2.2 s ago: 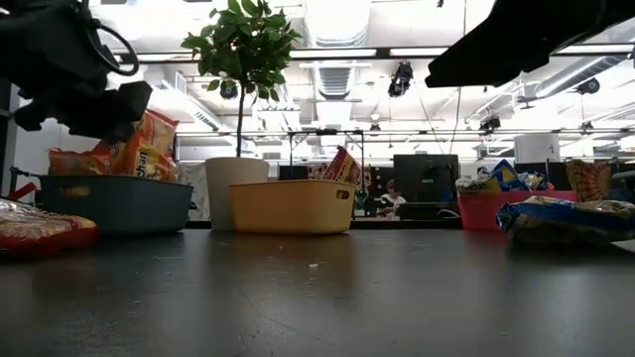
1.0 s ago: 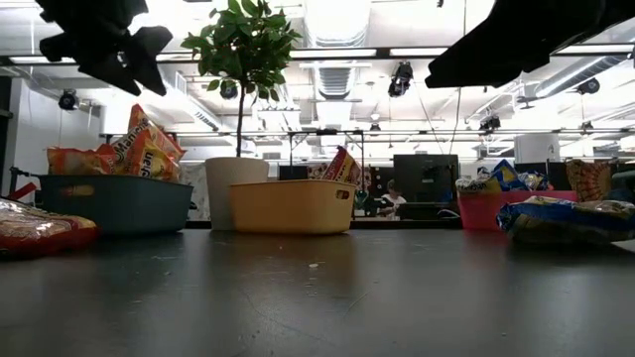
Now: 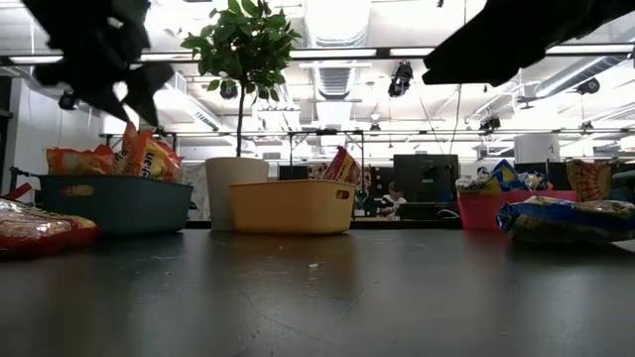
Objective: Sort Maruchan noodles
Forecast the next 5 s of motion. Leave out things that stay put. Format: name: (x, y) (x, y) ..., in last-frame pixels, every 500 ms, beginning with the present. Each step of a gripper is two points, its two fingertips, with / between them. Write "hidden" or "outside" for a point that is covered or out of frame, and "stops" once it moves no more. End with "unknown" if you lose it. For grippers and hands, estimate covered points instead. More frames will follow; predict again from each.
blue ramen packet: (573, 221) (573, 221) (573, 221) (573, 221) (553, 221) (517, 221) (451, 223) (384, 224) (371, 224) (376, 225) (365, 220)
left gripper: (129, 121)/(157, 126) outside outside (220, 7)/(228, 4) (225, 11)/(233, 8) (234, 20)/(241, 16) (239, 26)/(246, 22) (283, 99)/(290, 96) (308, 188)/(315, 181) (312, 251)/(320, 241) (316, 262)/(324, 252)
right gripper: (425, 62)/(424, 80) (502, 115)/(506, 126) (580, 167)/(588, 172) (589, 197)/(597, 199) (529, 164)/(536, 163) (479, 135)/(487, 133) (466, 178)/(474, 176) (450, 172)/(456, 176) (446, 172)/(454, 188) (411, 182)/(438, 204) (371, 179)/(404, 213)

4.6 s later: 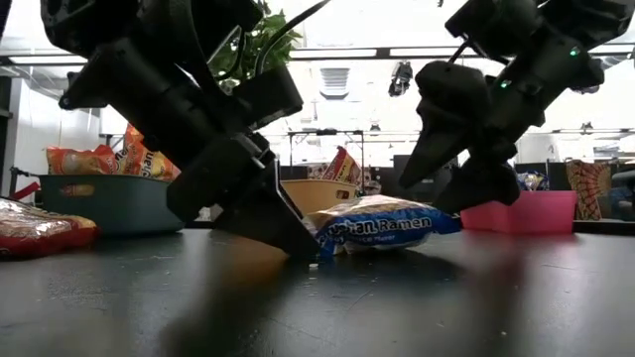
blue ramen packet: (377, 225) (362, 218) (358, 217) (349, 216) (344, 214) (357, 175) (405, 132) (486, 116) (504, 147) (514, 152) (527, 160)
left gripper: (312, 262)/(320, 252) (317, 262)/(325, 252) (317, 262)/(326, 252) (302, 247)/(309, 238) (262, 168)/(274, 160) (238, 121)/(248, 115) (226, 100)/(233, 95) (224, 101)/(231, 96) (222, 103)/(229, 98) stops
right gripper: (402, 184)/(434, 207) (364, 178)/(396, 215) (346, 184)/(381, 221) (341, 186)/(369, 214) (339, 183)/(364, 209) (353, 150)/(374, 172) (397, 116)/(416, 129) (471, 111)/(488, 110) (496, 148)/(511, 143) (507, 152)/(522, 146) (521, 159)/(537, 154)

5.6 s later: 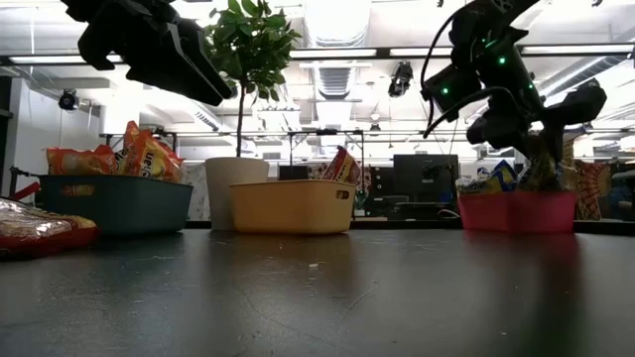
red ramen packet: (28, 228) (28, 228) (28, 228) (28, 228) (28, 228) (28, 228) (28, 228) (28, 228) (28, 228) (177, 230) (254, 231)
left gripper: (218, 106)/(231, 96) (218, 106)/(231, 96) (218, 106)/(231, 96) (218, 106)/(231, 96) (218, 106)/(231, 96) (218, 106)/(231, 96) (183, 106)/(193, 99) (147, 106)/(154, 101) outside (165, 159)/(177, 153) (215, 152)/(231, 132)
right gripper: (539, 171)/(556, 167) (525, 164)/(544, 162) (511, 157)/(532, 158) (497, 151)/(520, 154) (480, 119)/(496, 126) outside outside outside outside (417, 1)/(420, 5) (402, 17)/(403, 41)

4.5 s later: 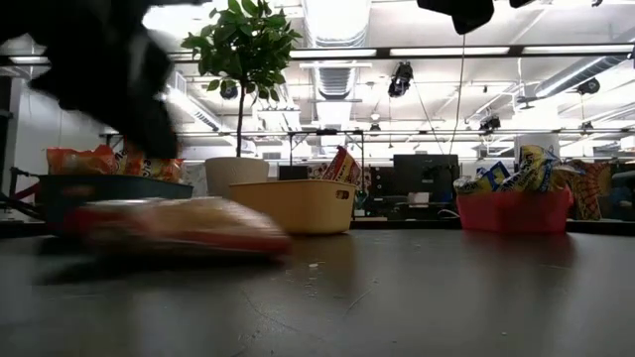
red ramen packet: (177, 230) (254, 231) (254, 231) (255, 231) (258, 229) (256, 227) (256, 227) (256, 227) (254, 226) (251, 222) (249, 217)
left gripper: (165, 159)/(177, 153) (215, 152)/(231, 132) (212, 201)/(229, 185) (205, 214)/(220, 199) (199, 233)/(210, 222) (195, 247)/(205, 234) stops
right gripper: (417, 1)/(420, 5) (402, 17)/(403, 41) (366, 48)/(370, 75) (391, 127)/(401, 152) (353, 165)/(367, 187) (319, 138)/(336, 170) (317, 144)/(334, 171) (311, 160)/(339, 193) (270, 181)/(309, 209) (241, 181)/(284, 215) (247, 191)/(278, 210)

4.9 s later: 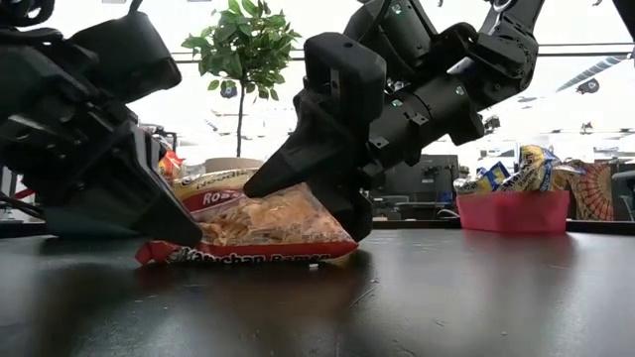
red ramen packet: (249, 219) (248, 209) (274, 138) (314, 65) (317, 102) (313, 157) (310, 169) (309, 182) (308, 192) stops
left gripper: (192, 247)/(202, 234) (185, 237)/(195, 225) (212, 89)/(219, 82) outside outside outside outside outside outside outside outside
right gripper: (246, 192)/(278, 212) (249, 183)/(280, 201) (275, 108)/(300, 126) (316, 50)/(333, 60) (316, 91)/(331, 94) (312, 148)/(325, 146) (311, 156)/(323, 154) (306, 167)/(318, 168) (302, 170)/(315, 176) (299, 165)/(314, 177) (297, 95)/(307, 110)

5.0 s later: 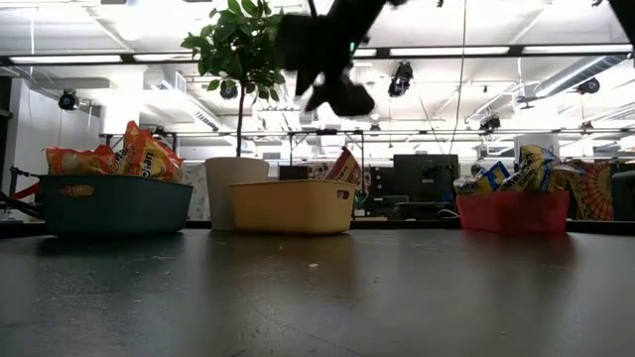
red ramen packet: hidden hidden hidden hidden (175, 231) (214, 231) (233, 229) (237, 226) (239, 222) (236, 215) (248, 144)
left gripper: outside (190, 13)/(196, 9) outside outside (181, 58)/(189, 50) (163, 162)/(176, 149) (151, 224)/(166, 209) (142, 257)/(157, 242) (140, 270)/(154, 255) (123, 257)/(138, 243) (137, 154)/(148, 145)
right gripper: (297, 95)/(307, 110) (364, 81)/(370, 87) (382, 85)/(390, 94) (383, 91)/(389, 98) (390, 99)/(396, 105) (391, 122)/(404, 148) (353, 141)/(379, 177) (291, 159)/(331, 197) (256, 184)/(296, 208) (252, 186)/(286, 201) (266, 119)/(292, 132)

